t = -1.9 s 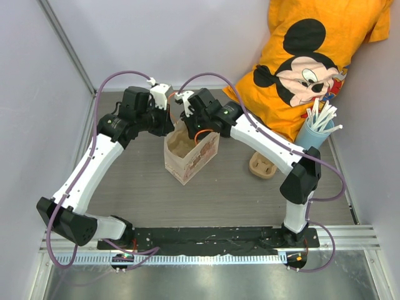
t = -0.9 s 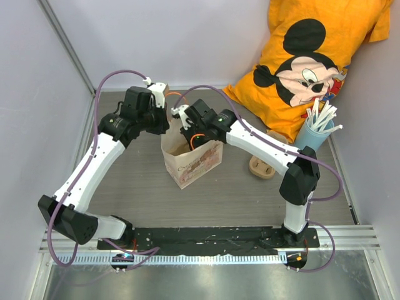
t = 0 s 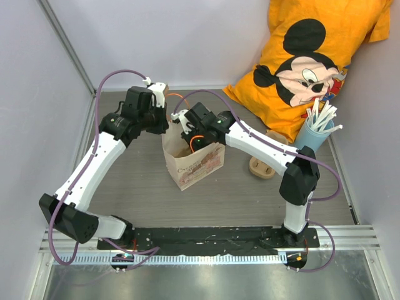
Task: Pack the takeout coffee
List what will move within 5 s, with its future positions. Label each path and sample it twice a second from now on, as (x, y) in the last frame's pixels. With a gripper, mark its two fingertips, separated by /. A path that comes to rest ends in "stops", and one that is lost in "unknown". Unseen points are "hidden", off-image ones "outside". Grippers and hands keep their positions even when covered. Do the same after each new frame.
robot's right gripper: (194, 153)/(195, 153) (194, 154)/(195, 153) (194, 154)/(195, 153) (194, 154)/(195, 152) (190, 157)/(197, 150) (188, 160)/(199, 147) (185, 158)/(199, 143) (186, 157)/(200, 140) (185, 153)/(198, 135) (185, 147)/(197, 127) (186, 148)/(196, 127)

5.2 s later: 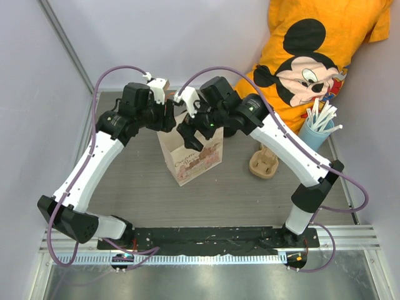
paper bag with orange handles: (191, 148) (190, 147) (190, 146) (188, 146) (187, 145) (177, 142) (156, 137) (139, 139) (129, 140) (132, 137) (138, 133)
robot's left gripper: (162, 119)/(175, 123) (160, 116)/(176, 120) (160, 110)/(176, 117) (165, 105)/(178, 111) (171, 104)/(172, 105) (160, 98)/(161, 98) (135, 94)/(135, 94) (109, 108)/(109, 108) (96, 108)/(97, 108) (87, 108)/(88, 108) (100, 96)/(101, 96)
robot's right gripper: (187, 145)/(198, 124) (192, 136)/(204, 115) (200, 140)/(210, 118) (201, 137)/(207, 123) (201, 130)/(202, 128) (192, 120)/(192, 119) (164, 118)/(164, 117) (148, 118)/(148, 117) (140, 127)/(140, 126) (134, 122)/(134, 121) (139, 105)/(139, 105)

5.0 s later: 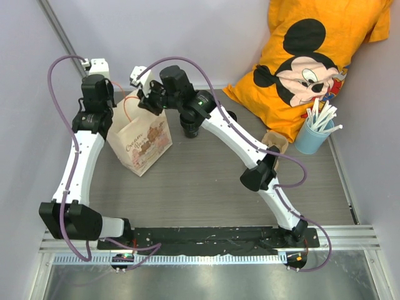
paper bag with orange handles: (139, 133) (139, 127) (139, 121) (138, 119) stops
robot's left gripper: (100, 95)/(101, 95) (103, 81)/(104, 81) (102, 82)/(104, 82) (99, 82)/(110, 81) (93, 81)/(115, 78) (85, 76)/(112, 72) (102, 80)/(129, 84) (151, 119)/(167, 135) (157, 137)/(172, 151) stops
robot's right gripper: (139, 104)/(140, 104) (142, 99)/(142, 99) (142, 92)/(142, 91) (138, 100)/(147, 88) (138, 110)/(151, 91) (146, 103)/(159, 83) (187, 96)/(202, 82) (198, 97)/(205, 92) (196, 108)/(201, 105) (194, 110)/(198, 108) (194, 111)/(197, 108)

